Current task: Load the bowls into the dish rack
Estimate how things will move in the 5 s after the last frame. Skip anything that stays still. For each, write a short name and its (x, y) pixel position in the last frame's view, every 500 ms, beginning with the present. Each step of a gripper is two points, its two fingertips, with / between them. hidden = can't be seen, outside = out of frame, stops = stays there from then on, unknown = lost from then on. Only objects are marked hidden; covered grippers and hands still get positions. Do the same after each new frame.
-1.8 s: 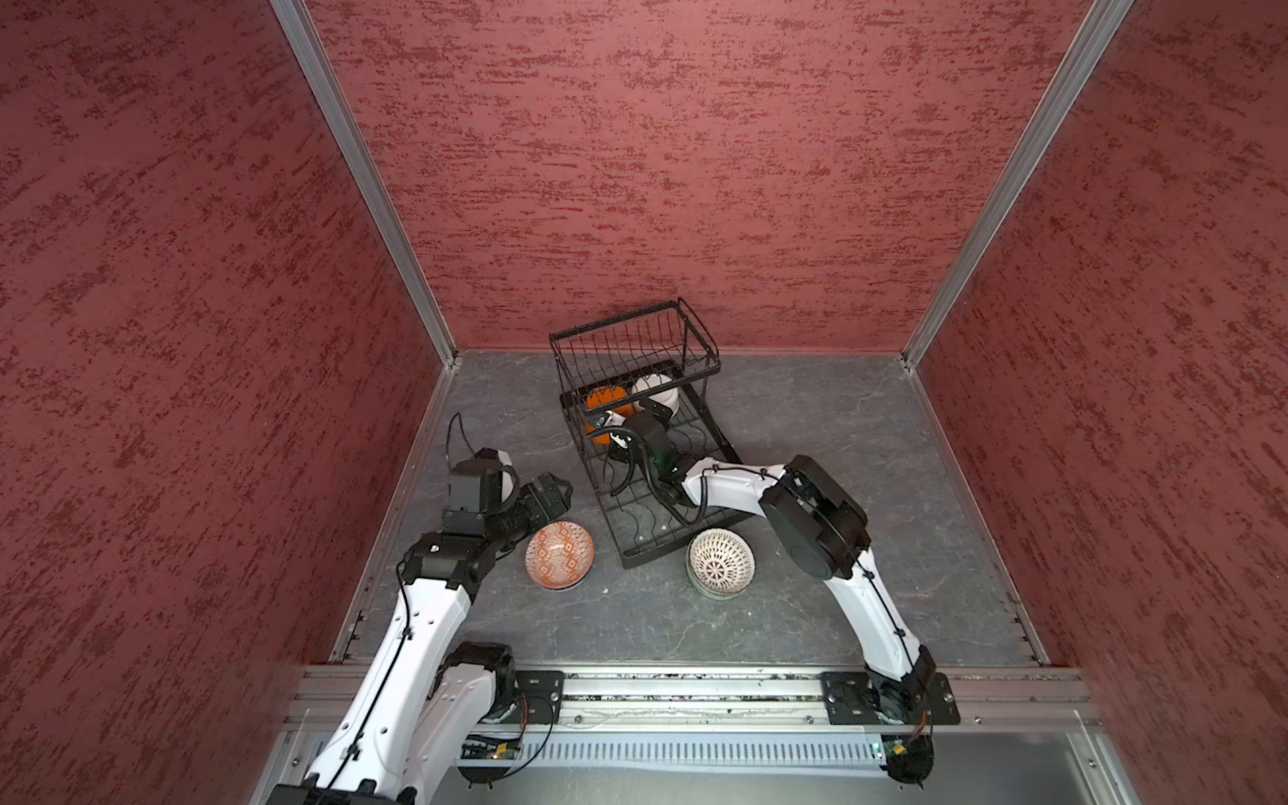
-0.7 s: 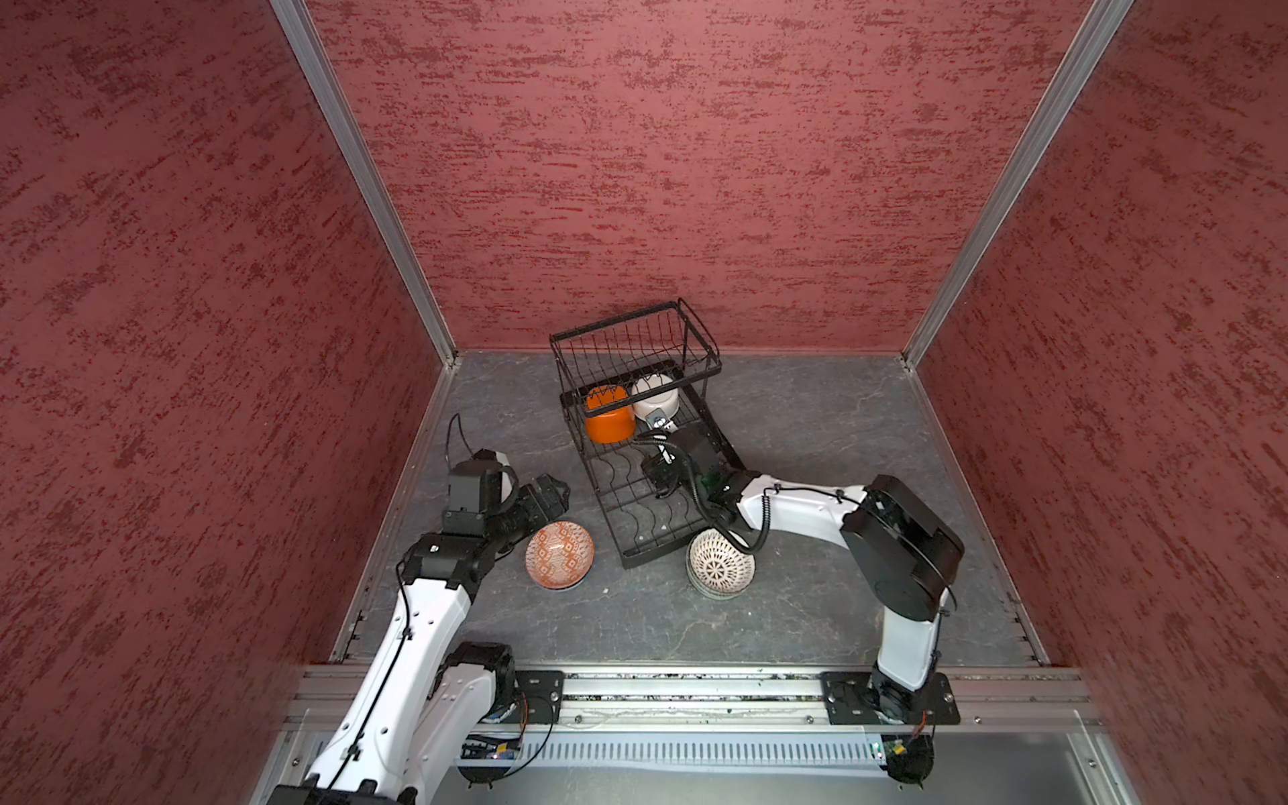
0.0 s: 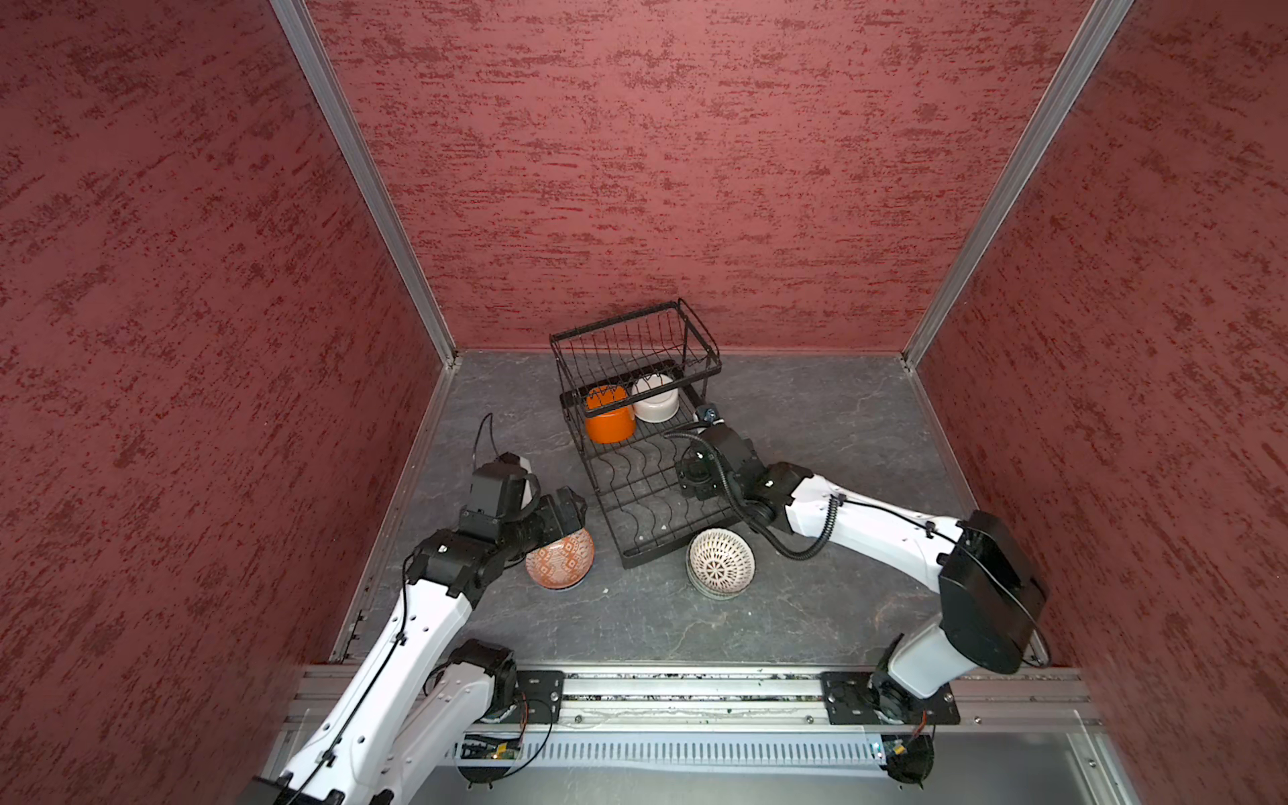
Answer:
robot's left gripper: (540, 525)/(585, 504) (595, 525)/(648, 518) (658, 531)/(693, 536) (682, 545)/(706, 552) (689, 553)/(699, 556) (691, 555)/(694, 556) (697, 550)/(698, 550) (695, 546)/(696, 547) (694, 544)/(696, 544) (697, 532)/(698, 533) (698, 533)/(699, 534)
robot's right gripper: (684, 464)/(729, 450) (726, 458)/(778, 458) (771, 481)/(823, 488) (781, 488)/(833, 497) (781, 490)/(834, 500) (780, 490)/(831, 499) (777, 489)/(829, 498) (769, 488)/(820, 495) (762, 489)/(810, 493) (758, 497)/(796, 498) (750, 523)/(775, 522)

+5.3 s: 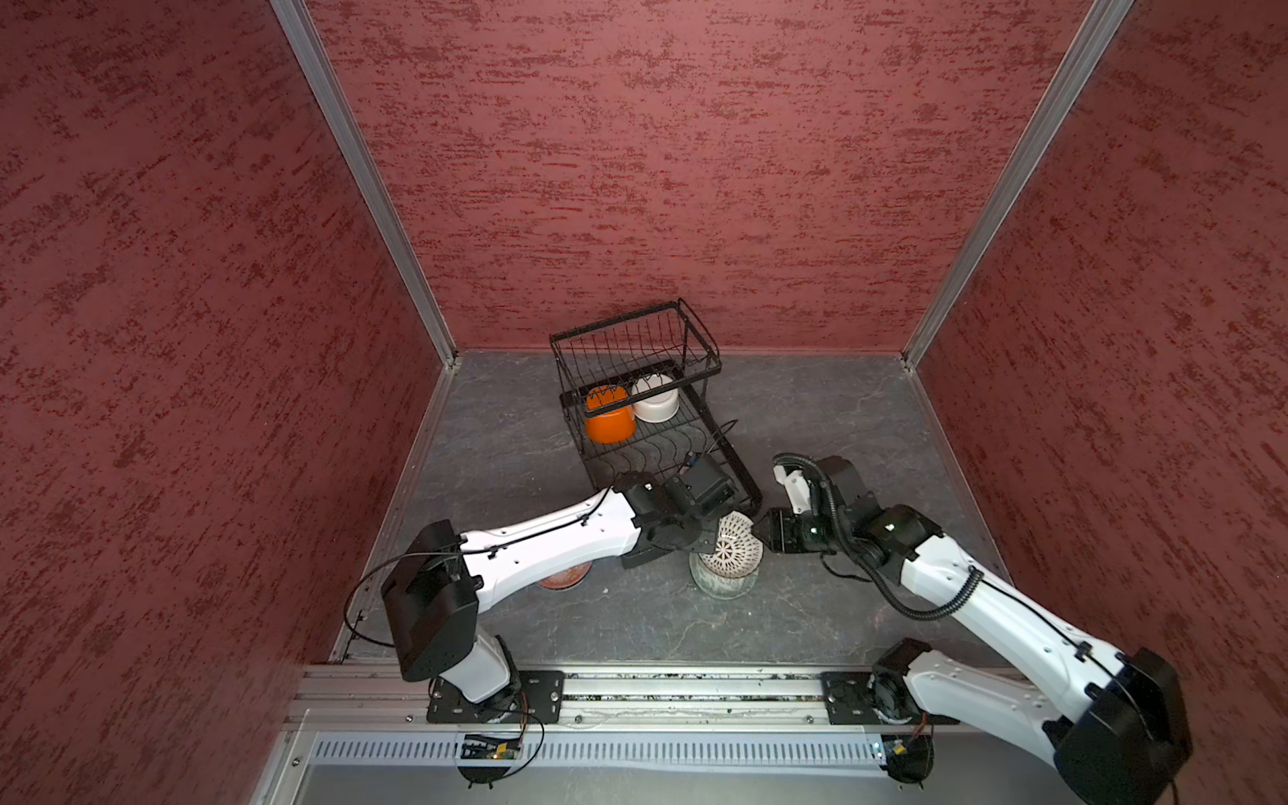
white bowl with brown lattice pattern: (732, 543) (731, 543) (731, 543) (728, 535) (720, 510) (713, 484) (700, 470) hidden (686, 437) (687, 432) (688, 427)
robot's left gripper: (698, 532)/(699, 533) (696, 532)/(697, 532) (698, 531)/(699, 532) (692, 526)/(714, 530) (648, 505)/(702, 510) (607, 508)/(659, 504) (584, 513)/(635, 504) (566, 518)/(617, 505) (559, 519)/(609, 505) stops
robot's right gripper: (751, 530)/(771, 529) (749, 539)/(761, 538) (749, 541)/(752, 540) (750, 540)/(752, 539) (745, 511)/(748, 511) (741, 478)/(744, 477) (732, 460)/(735, 460) (723, 443)/(726, 442) (711, 429)/(714, 429) (704, 428)/(706, 427) (710, 415)/(712, 415)

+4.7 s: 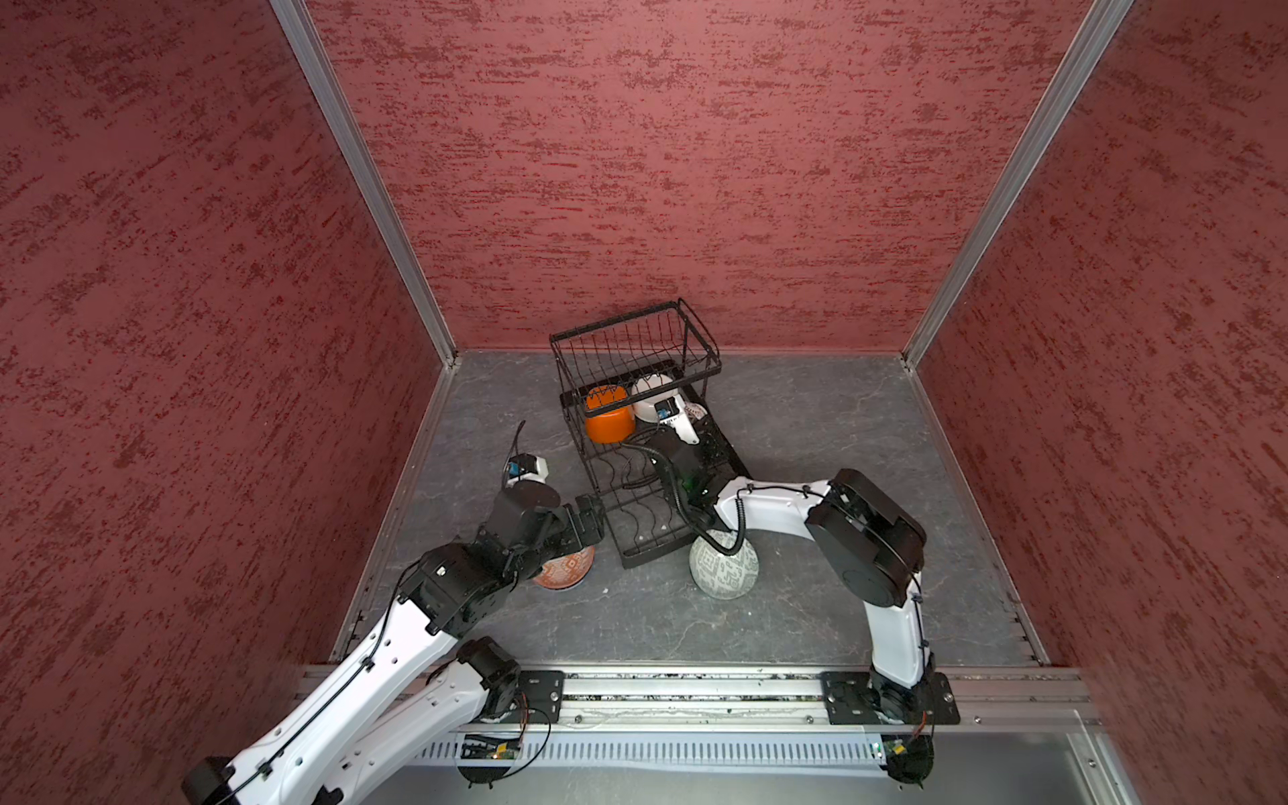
robot's right gripper: (708, 418)/(711, 417) (710, 418)/(713, 417) (706, 416)/(708, 416) (704, 413)/(706, 413) (705, 416)/(707, 415) (699, 421)/(701, 420) (695, 423)/(697, 422) (686, 422)/(695, 418) (674, 424)/(704, 411) (671, 431)/(708, 416) (677, 434)/(722, 420)

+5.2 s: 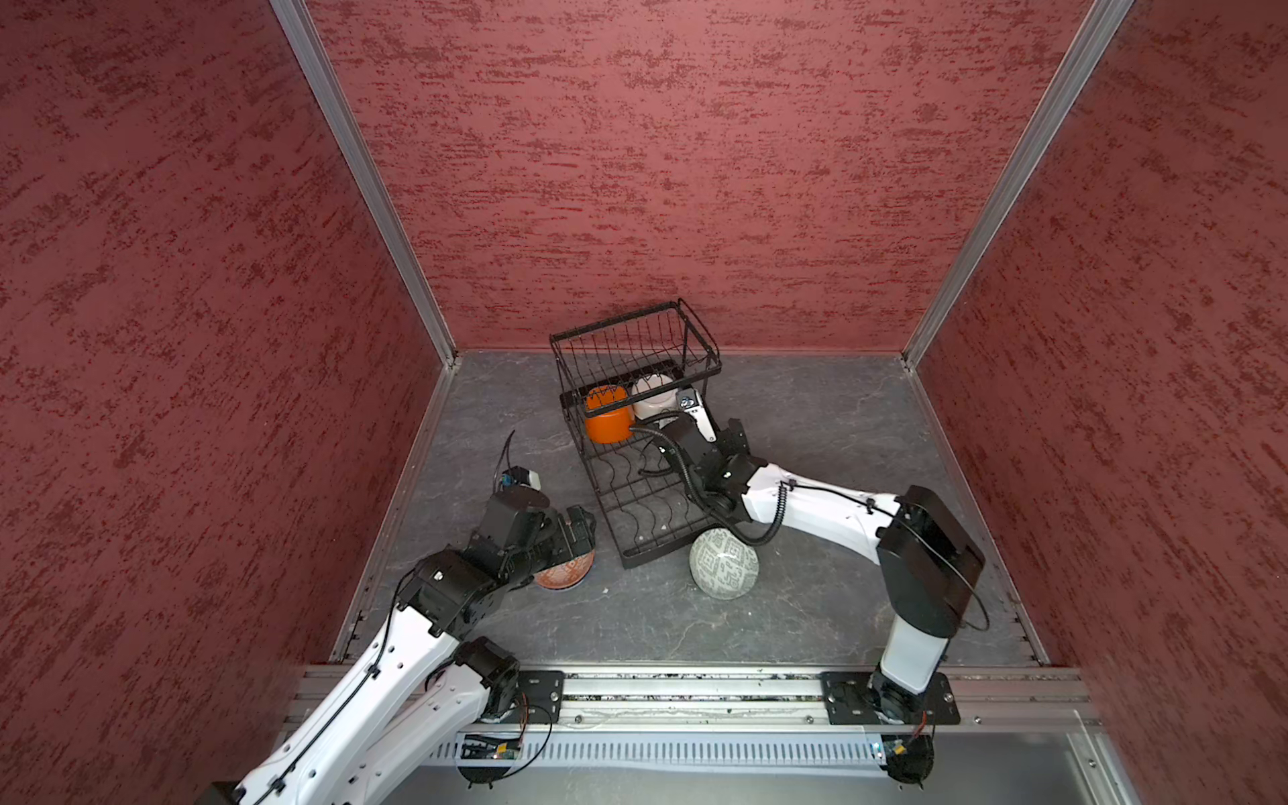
grey-green patterned bowl: (722, 563) (722, 563) (722, 563) (722, 563) (724, 565) (731, 571) (731, 572) (731, 537) (680, 519) (657, 517) (636, 515)
robot's left gripper: (545, 538)/(594, 520) (573, 534)/(623, 523) (630, 534)/(682, 535) (676, 545)/(712, 550) (689, 558)/(710, 562) (696, 562)/(700, 563) (700, 557)/(702, 557) (692, 531)/(695, 531) (645, 518)/(647, 518) (616, 516)/(619, 516) (602, 518)/(604, 518)
robot's right gripper: (685, 434)/(732, 421) (714, 456)/(764, 449) (754, 471)/(804, 474) (773, 481)/(824, 488) (778, 489)/(828, 496) (775, 488)/(825, 495) (774, 487)/(824, 495) (766, 485)/(816, 490) (744, 458)/(785, 459) (683, 489)/(712, 482) (657, 501)/(669, 497)

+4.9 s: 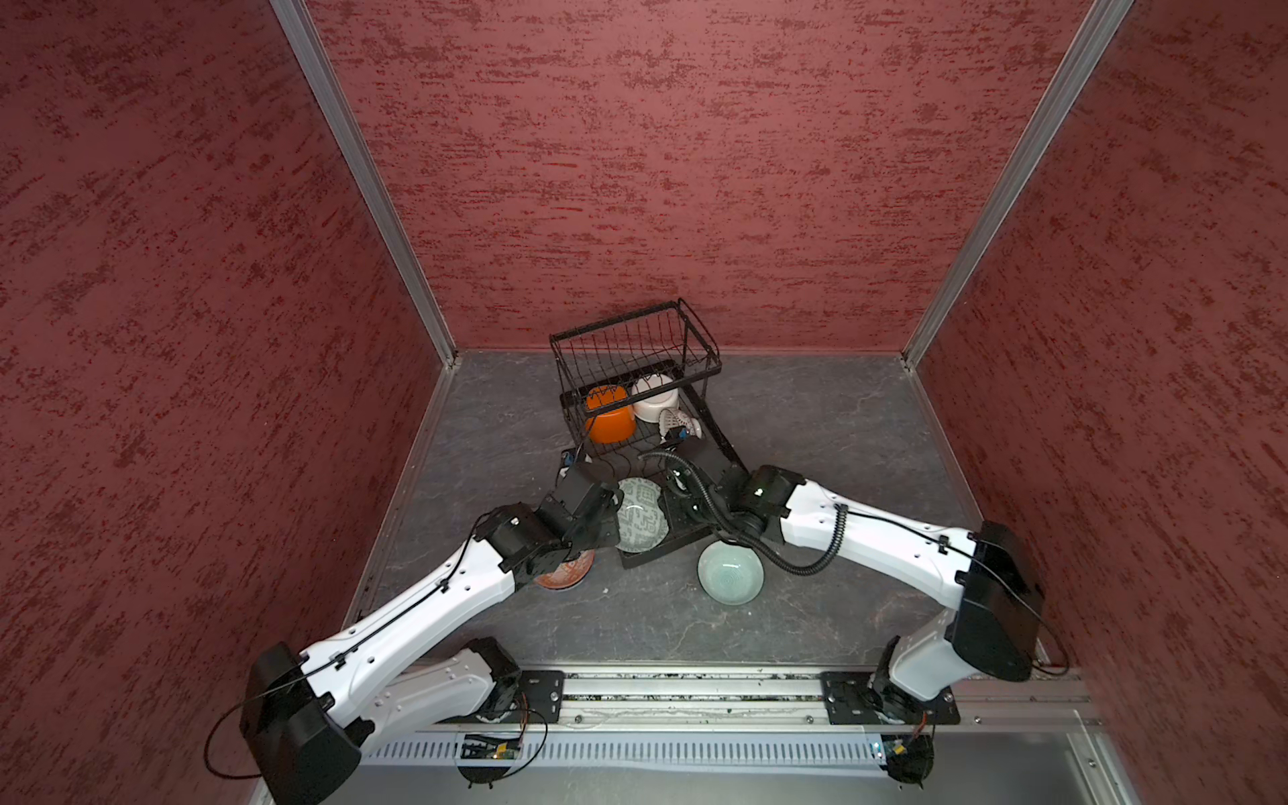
grey-green patterned bowl: (638, 515) (633, 515) (635, 513) (640, 499) (639, 480) hidden hidden hidden hidden hidden hidden
robot's left gripper: (603, 518)/(605, 518) (600, 517)/(602, 517) (592, 521)/(607, 518) (569, 520)/(620, 508) (550, 524)/(601, 509) (539, 527)/(589, 510) (525, 533)/(574, 514) stops
robot's right gripper: (659, 503)/(674, 497) (655, 502)/(663, 500) (658, 502)/(660, 501) (666, 488)/(668, 487) (683, 464)/(685, 463) (675, 442)/(677, 441) (668, 435)/(670, 434) stops

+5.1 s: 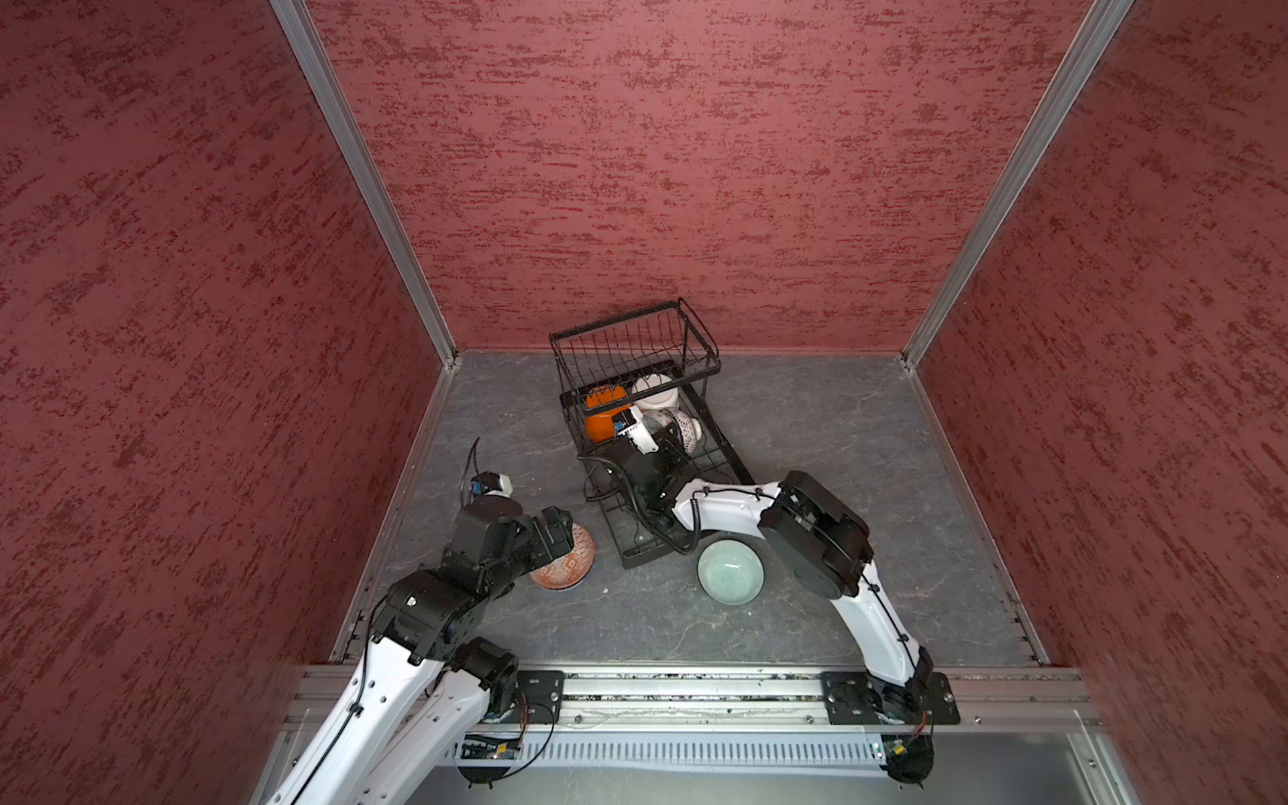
robot's left gripper: (521, 538)/(570, 517) (520, 538)/(569, 517) (521, 538)/(570, 517) (521, 538)/(570, 517) (521, 538)/(569, 517) (519, 541)/(568, 519) (516, 547)/(564, 523) (523, 547)/(572, 523) (568, 548)/(618, 534) (629, 543)/(682, 542) (656, 553)/(709, 554)
robot's right gripper: (674, 426)/(675, 425) (671, 428)/(673, 428) (668, 429)/(669, 428) (661, 435)/(666, 433) (649, 448)/(670, 435) (642, 446)/(678, 427) (642, 462)/(682, 439) (648, 454)/(695, 435) (716, 457)/(768, 453) (749, 479)/(800, 483) (775, 484)/(827, 494)

